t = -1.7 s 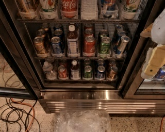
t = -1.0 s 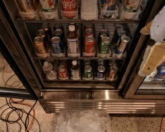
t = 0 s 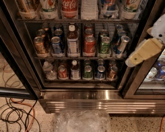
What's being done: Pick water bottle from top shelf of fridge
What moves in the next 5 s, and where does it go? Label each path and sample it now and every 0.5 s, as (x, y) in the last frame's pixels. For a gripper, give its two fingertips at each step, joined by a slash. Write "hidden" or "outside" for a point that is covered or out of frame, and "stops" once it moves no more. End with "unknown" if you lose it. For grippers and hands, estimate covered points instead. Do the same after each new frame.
yellow two-finger gripper: (128, 64)/(137, 45) (122, 56)/(132, 42) (117, 48)/(127, 38) (110, 36)/(120, 32) (103, 26)/(112, 22) (99, 20)/(108, 17) (97, 20)/(106, 16) (85, 17)/(95, 13) (78, 16)/(89, 12) (72, 17)/(84, 11) (66, 18)/(78, 11)

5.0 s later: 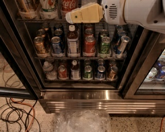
red Coca-Cola bottle: (69, 7) (69, 7) (69, 7) (69, 7) (69, 7) (69, 7) (69, 7) (69, 7) (69, 5) (69, 4) (69, 4)
yellow two-finger gripper: (66, 18)/(78, 11) (66, 17)/(78, 10) (66, 16)/(78, 9) (67, 16)/(79, 8) (69, 16)/(82, 9) (69, 16)/(82, 8) (67, 14)/(80, 6) (66, 10)/(80, 3) (71, 6)/(85, 1) (75, 2)/(90, 0) (78, 1)/(93, 0)

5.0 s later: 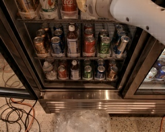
clear plastic water bottle: (89, 7) (89, 7) (89, 6) (89, 5) (88, 4) (89, 3) (90, 2) (93, 3) (100, 6) (105, 7) (105, 7)
red Coca-Cola bottle: (69, 4) (69, 5) (69, 6) (69, 7) stops
yellow two-finger gripper: (78, 1)/(93, 0) (78, 1)/(93, 0) (78, 0)/(93, 0) (78, 0)/(93, 0) (79, 0)/(93, 0) (81, 0)/(94, 0) (83, 0)/(96, 0) (85, 0)/(97, 0) (88, 1)/(101, 0) (91, 1)/(104, 0) (91, 1)/(104, 0)

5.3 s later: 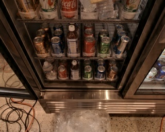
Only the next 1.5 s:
clear plastic water bottle: (106, 7) (106, 9) (106, 10) (106, 11)
yellow two-finger gripper: (91, 1)/(104, 0) (91, 2)/(105, 0) (92, 3)/(105, 0) (92, 4)/(105, 0)

